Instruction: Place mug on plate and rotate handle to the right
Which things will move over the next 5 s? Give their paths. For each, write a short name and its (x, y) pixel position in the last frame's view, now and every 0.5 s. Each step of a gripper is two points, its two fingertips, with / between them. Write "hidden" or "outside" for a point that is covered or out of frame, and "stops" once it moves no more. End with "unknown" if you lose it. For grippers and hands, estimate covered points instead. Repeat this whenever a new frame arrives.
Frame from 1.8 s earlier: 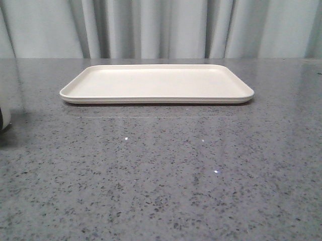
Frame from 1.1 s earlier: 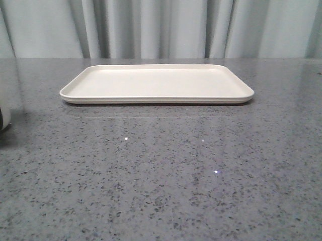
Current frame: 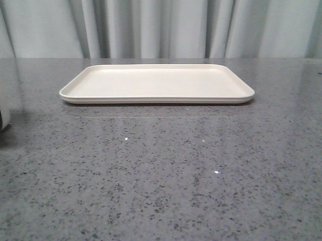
white smiley mug with black handle: (4, 109) (4, 109) (4, 109) (4, 109) (4, 109) (4, 109) (10, 80) (40, 37) (117, 43) (142, 57) (144, 61)
robot's left gripper: outside outside outside outside outside outside outside outside (103, 39)/(105, 38) (117, 59)/(120, 59) (114, 54)/(127, 52)

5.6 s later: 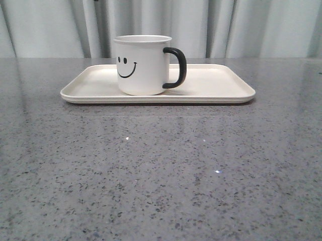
white smiley mug with black handle: (146, 65) (146, 65) (146, 65) (146, 65) (146, 65) (146, 64) (145, 64) (155, 57) (155, 59) (152, 63) (150, 65)
robot's left gripper: (97, 1)/outside outside outside outside outside stops
robot's right gripper: outside outside outside outside (152, 4)/(175, 9) (149, 30)/(170, 33) (158, 32)/(161, 32) (159, 14)/(162, 14) (159, 17)/(161, 16) (153, 22)/(159, 20) (153, 2)/outside

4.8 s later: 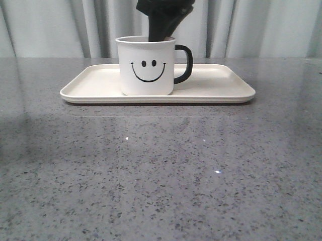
robot's right gripper: (151, 21)/(160, 17) outside outside outside stops

